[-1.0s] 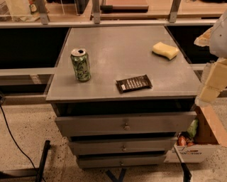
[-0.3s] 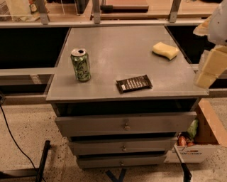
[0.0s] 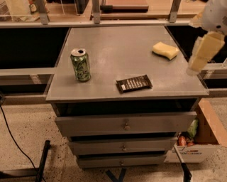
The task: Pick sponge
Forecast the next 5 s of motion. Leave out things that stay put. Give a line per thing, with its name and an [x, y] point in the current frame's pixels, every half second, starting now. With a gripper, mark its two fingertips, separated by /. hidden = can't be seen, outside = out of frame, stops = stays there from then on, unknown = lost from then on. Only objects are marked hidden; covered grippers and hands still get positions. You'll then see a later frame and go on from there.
yellow sponge: [166, 51] [166, 51] [166, 51] [166, 51] [166, 51] [166, 51] [166, 51] [166, 51] [166, 51] [162, 52] [160, 52]
robot gripper: [191, 73]/[189, 24] [182, 60]/[184, 19] [175, 52]/[182, 16] [173, 52]/[185, 19] [171, 51]/[188, 22] [165, 53]/[186, 30] [161, 56]/[182, 35] [158, 60]/[179, 40] [156, 63]/[175, 45] [157, 62]/[167, 49] [157, 62]/[166, 50]

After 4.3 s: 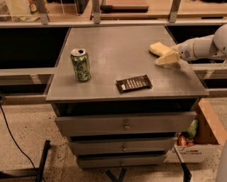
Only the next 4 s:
yellow sponge: [162, 52] [161, 52] [159, 53] [158, 53] [158, 53] [158, 53] [160, 45] [163, 27] [161, 18]
robot gripper: [156, 63]/[167, 49] [157, 62]/[166, 50] [158, 62]/[165, 51] [159, 61]/[164, 52] [159, 61]/[164, 52] [159, 61]/[164, 52] [160, 54]/[166, 44] [165, 39]/[171, 25] [163, 31]/[169, 15]

